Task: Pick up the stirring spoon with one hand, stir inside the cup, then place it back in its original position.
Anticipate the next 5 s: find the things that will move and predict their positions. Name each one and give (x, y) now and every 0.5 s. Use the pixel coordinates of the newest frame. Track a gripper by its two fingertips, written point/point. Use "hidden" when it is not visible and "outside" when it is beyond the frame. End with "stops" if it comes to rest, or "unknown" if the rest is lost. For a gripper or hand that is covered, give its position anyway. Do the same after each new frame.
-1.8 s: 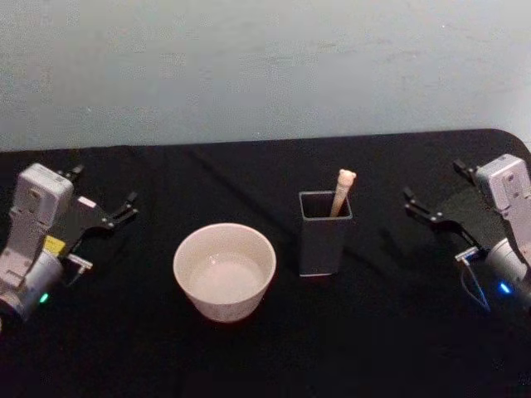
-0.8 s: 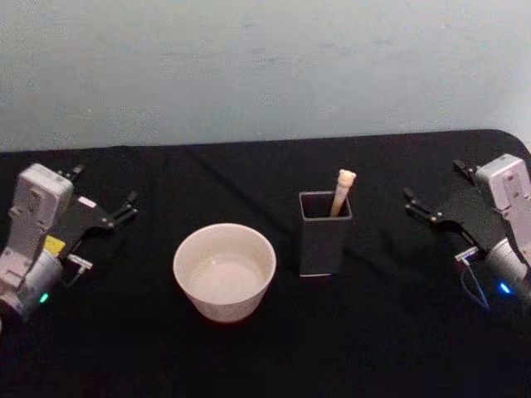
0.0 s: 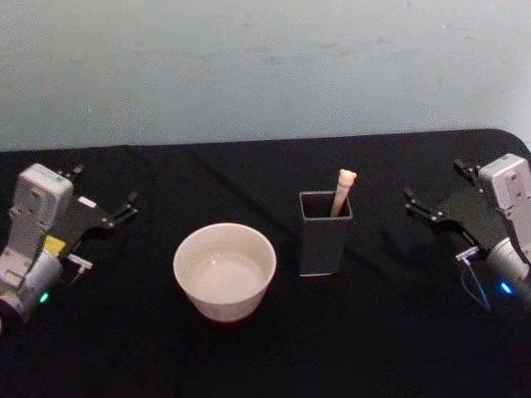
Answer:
robot's right gripper: (410, 192)/(458, 165) (391, 190)/(435, 163) (353, 209)/(385, 178) (331, 204)/(360, 173) (324, 200)/(353, 169) (324, 200)/(353, 169) (321, 199)/(350, 168) (318, 201)/(347, 169) (321, 196)/(343, 171) (329, 188)/(338, 178) (331, 187)/(337, 180)

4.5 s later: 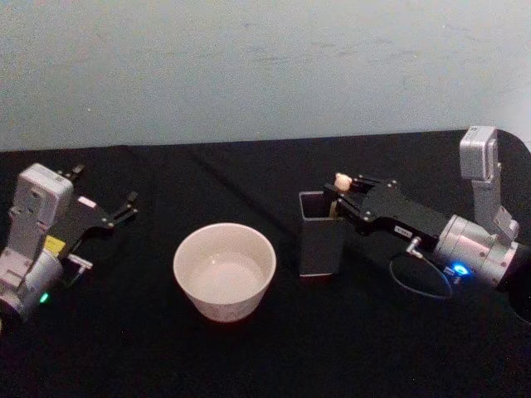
metal spoon with cream bear handle: (331, 216) (331, 216) (329, 186) (331, 150) (304, 136) (267, 148) (243, 182) (240, 203) (237, 224) (240, 236) (251, 238)
robot's right gripper: (329, 188)/(338, 178) (331, 187)/(337, 180) (324, 164)/(330, 156) (335, 115)/(342, 106) (315, 90)/(321, 80) (264, 114)/(269, 103) (236, 159)/(240, 148) (229, 194)/(233, 183) (227, 208)/(231, 197) (226, 209)/(230, 198) (247, 210)/(250, 199)

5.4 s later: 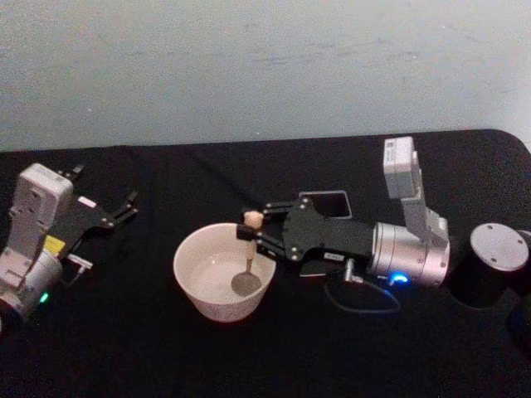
metal spoon with cream bear handle: (249, 254) (231, 252) (227, 244) (244, 239) (240, 253) (229, 258) (228, 243) (245, 234) (236, 255) (224, 251) (228, 235)
robot's right gripper: (242, 227)/(245, 215) (214, 237)/(217, 225) (216, 218)/(219, 206) (234, 212)/(238, 201) (240, 225)/(244, 213) (215, 238)/(217, 226) (216, 212)/(219, 201) (235, 207)/(239, 196) (236, 230)/(240, 218) (206, 233)/(209, 221) (217, 207)/(221, 196)

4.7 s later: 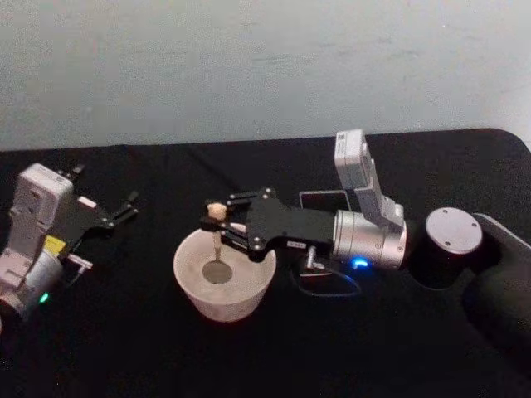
metal spoon with cream bear handle: (217, 244) (235, 230) (250, 239) (241, 262) (233, 246) (228, 231) (235, 218) (246, 163) (284, 135) (312, 143) (325, 154)
robot's right gripper: (205, 220)/(208, 208) (224, 203)/(228, 193) (240, 213)/(244, 202) (231, 237)/(235, 226) (207, 230)/(210, 218) (218, 205)/(222, 194) (225, 193)/(230, 182) (242, 133)/(247, 122) (281, 104)/(286, 92) (316, 109)/(322, 98) (324, 123)/(329, 112)

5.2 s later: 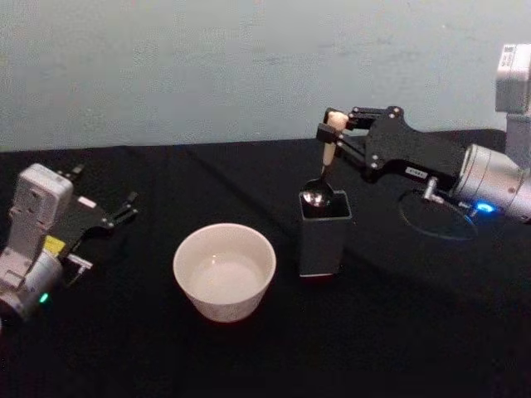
metal spoon with cream bear handle: (326, 160) (327, 174) (326, 189) (324, 204) (323, 219) stops
robot's right gripper: (323, 128)/(329, 117) (322, 143)/(327, 133) (324, 162)/(330, 153) (320, 180)/(326, 172) (318, 191)/(323, 183) (318, 195)/(324, 187) (312, 199)/(327, 179) (307, 207)/(333, 172) (314, 164)/(343, 127) (356, 124)/(397, 98) (352, 172)/(392, 150)

